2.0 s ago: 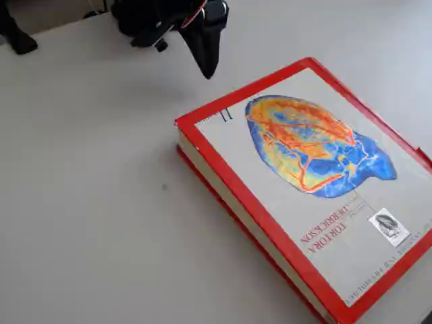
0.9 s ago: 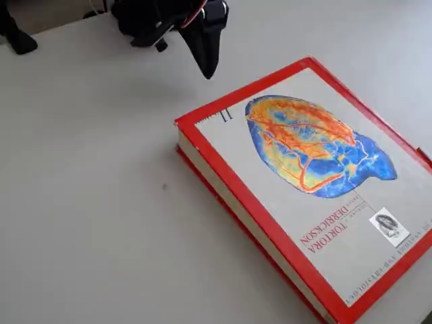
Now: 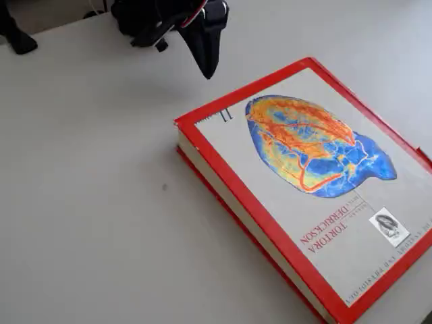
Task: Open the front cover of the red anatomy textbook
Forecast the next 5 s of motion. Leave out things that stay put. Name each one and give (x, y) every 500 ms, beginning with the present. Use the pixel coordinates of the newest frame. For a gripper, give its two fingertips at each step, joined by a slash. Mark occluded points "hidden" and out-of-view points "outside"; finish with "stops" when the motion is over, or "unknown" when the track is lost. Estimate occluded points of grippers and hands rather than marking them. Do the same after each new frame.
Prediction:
red textbook front cover: (317, 171) (317, 171) (317, 171) (317, 171) (317, 171) (317, 171) (317, 171) (317, 171) (319, 168) (329, 151) (351, 116)
black gripper: (207, 78)/(210, 78) (207, 78)/(210, 78) (207, 78)/(210, 78) (207, 78)/(210, 78) (202, 90)/(213, 90) (197, 102)/(215, 102) (196, 110)/(216, 111) (195, 118)/(216, 120) (199, 109)/(220, 111) (213, 79)/(239, 81) (241, 23)/(277, 24)

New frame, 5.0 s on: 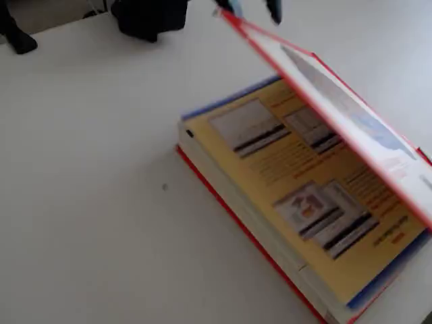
red textbook front cover: (351, 116) (372, 77) (386, 56) (389, 62) (391, 69) (392, 78) (393, 88) stops
black gripper: (241, 23)/(277, 24) outside outside outside outside outside outside (225, 33)/(229, 33) (218, 48)/(221, 48) (214, 55)/(217, 55) (211, 61)/(214, 61)

